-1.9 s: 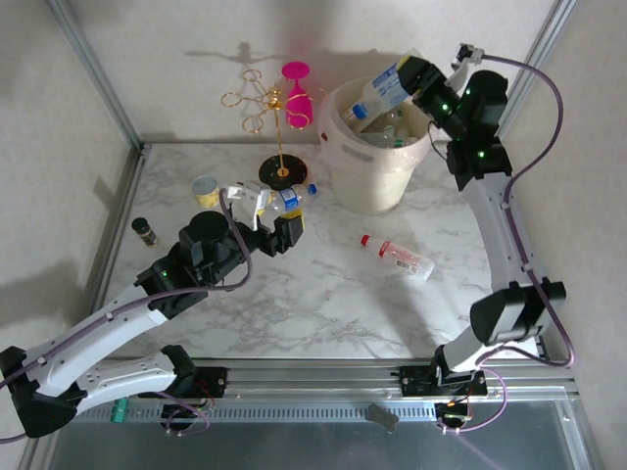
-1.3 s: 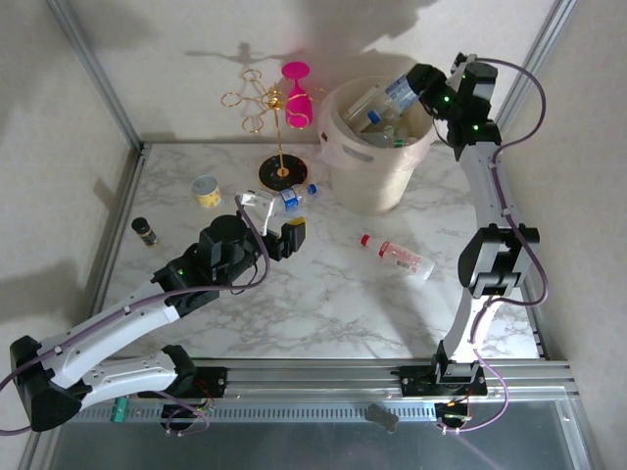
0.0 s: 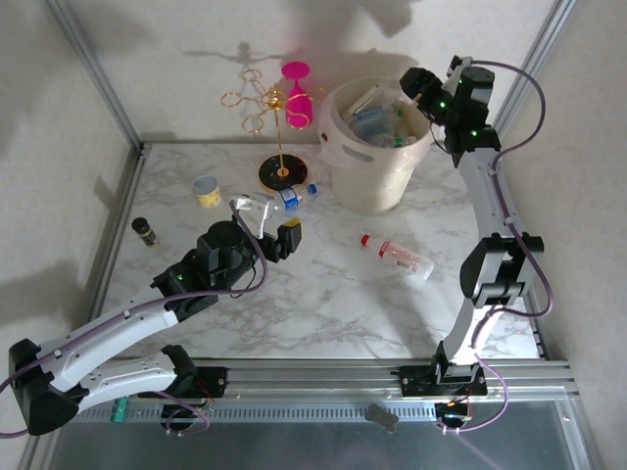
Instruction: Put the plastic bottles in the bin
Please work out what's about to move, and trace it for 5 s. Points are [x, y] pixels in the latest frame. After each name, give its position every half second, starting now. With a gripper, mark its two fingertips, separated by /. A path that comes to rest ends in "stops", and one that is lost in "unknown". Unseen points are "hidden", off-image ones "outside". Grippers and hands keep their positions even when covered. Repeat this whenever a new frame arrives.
clear bottle with red cap: [400, 257] [400, 257] [400, 257] [400, 256] [400, 256] [400, 255] [403, 247] [412, 209] [422, 172] [423, 144] [412, 131]
robot's left gripper: [269, 219]/[296, 220] [271, 216]/[297, 212] [273, 228]/[300, 221] [270, 230]/[297, 223] [268, 229]/[295, 223] [266, 229]/[293, 222] [266, 228]/[293, 222] [265, 227]/[292, 220] [259, 214]/[285, 209] [258, 210]/[284, 206] [256, 209]/[282, 206]
robot's right gripper: [407, 75]/[420, 88] [413, 130]/[425, 138] [424, 204]/[432, 223] [405, 229]/[410, 257] [400, 240]/[406, 269] [407, 240]/[413, 264] [409, 244]/[414, 260] [416, 235]/[420, 250] [422, 193]/[429, 204] [436, 99]/[445, 108] [421, 84]/[431, 92]

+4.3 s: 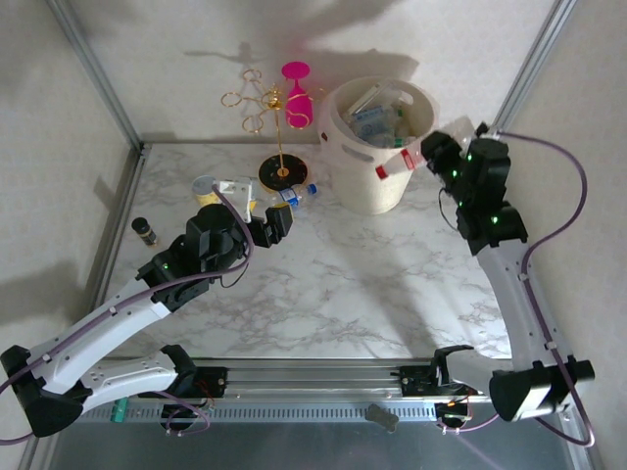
clear bottle with red cap: [427, 149] [416, 136] [405, 124] [394, 123] [393, 132] [392, 138] stops
Pepsi bottle with blue cap: [289, 199] [289, 199] [289, 199] [289, 199] [289, 199] [289, 199] [289, 199] [289, 199] [293, 199] [298, 199] [303, 198]
robot's left gripper: [257, 210]/[283, 205] [257, 210]/[284, 206] [257, 210]/[283, 206] [254, 210]/[280, 206] [254, 209]/[279, 203] [259, 216]/[274, 197] [263, 206]/[283, 193] [271, 195]/[294, 189] [282, 201]/[304, 196] [289, 205]/[307, 201] [292, 205]/[312, 201]
robot's right gripper: [434, 137]/[442, 146] [425, 79]/[436, 87] [412, 96]/[423, 103] [392, 102]/[416, 113] [415, 96]/[428, 101] [411, 132]/[421, 136] [411, 155]/[431, 161] [409, 158]/[429, 162] stops

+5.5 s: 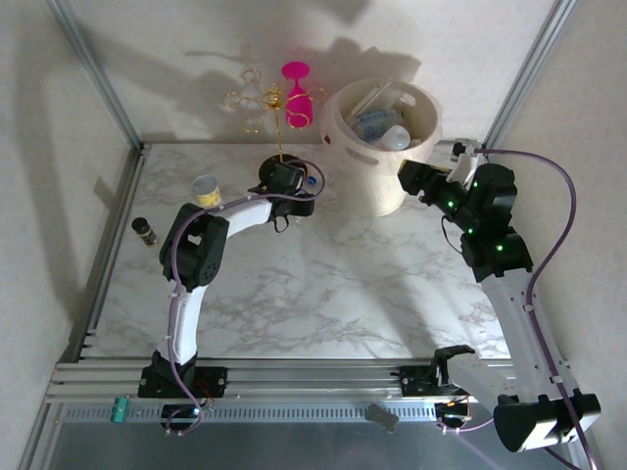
Pepsi bottle with blue cap: [303, 199] [299, 201] [296, 195] [298, 177] [306, 177] [308, 174] [331, 161] [388, 100] [387, 88] [368, 96] [360, 109]
robot's left gripper: [291, 208]/[311, 204] [289, 215]/[306, 211] [284, 215]/[301, 209] [287, 196]/[301, 192] [296, 198]/[308, 195] [299, 198]/[312, 195] [286, 186]/[303, 184] [253, 207]/[277, 201] [254, 224]/[279, 219] stops
robot's right gripper: [407, 161]/[427, 165] [409, 160]/[429, 164] [388, 170]/[405, 171] [336, 176]/[351, 175] [308, 168]/[321, 168] [303, 170]/[310, 170] [326, 148]/[336, 150] [407, 78]/[419, 86] [391, 64]/[405, 72] [365, 80]/[381, 85] [351, 96]/[368, 100]

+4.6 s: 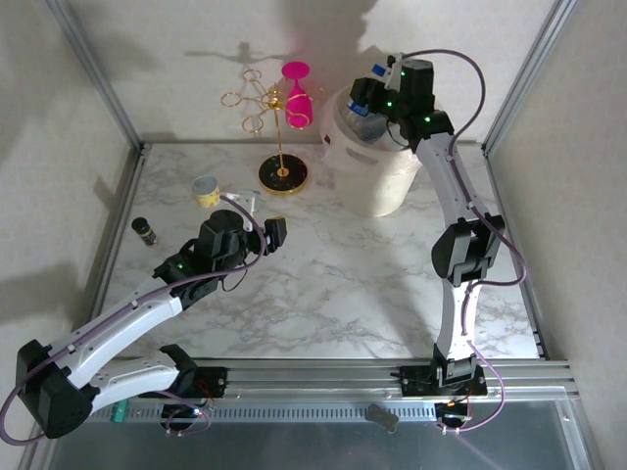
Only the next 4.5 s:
Pepsi bottle with blue cap: [363, 99] [359, 113] [359, 119] stops
robot's left gripper: [255, 225]/[279, 220] [255, 225]/[280, 220] [249, 222]/[274, 215] [227, 209]/[254, 194] [217, 185]/[252, 177] [190, 228]/[221, 214] [180, 231]/[208, 215] [184, 232]/[212, 218] stops
robot's right gripper: [358, 86]/[373, 91] [352, 94]/[373, 99] [377, 76]/[390, 78] [365, 110]/[396, 109] [393, 200]/[432, 187] [410, 223]/[446, 224] [430, 223]/[463, 230] [422, 223]/[456, 226] stops

